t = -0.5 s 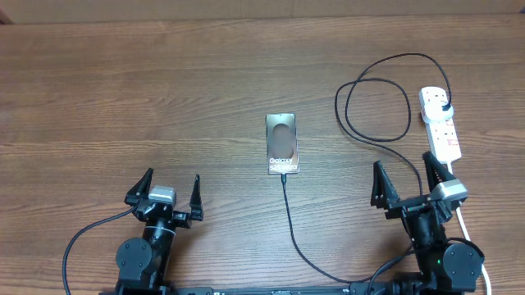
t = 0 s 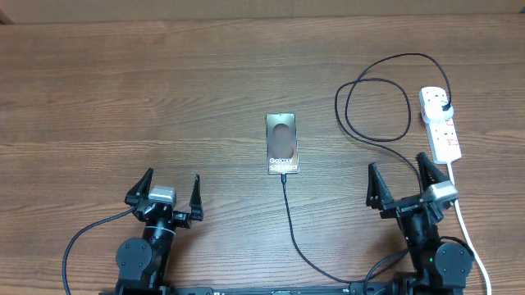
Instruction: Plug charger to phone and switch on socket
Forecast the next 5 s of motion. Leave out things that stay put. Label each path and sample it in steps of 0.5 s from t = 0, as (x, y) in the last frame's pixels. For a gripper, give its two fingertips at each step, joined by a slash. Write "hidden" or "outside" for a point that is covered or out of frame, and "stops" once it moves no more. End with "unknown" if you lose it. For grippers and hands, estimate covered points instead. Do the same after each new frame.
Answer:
robot's right gripper: (373, 164)/(418, 154) (366, 169)/(407, 161) (367, 169)/(408, 161) stops

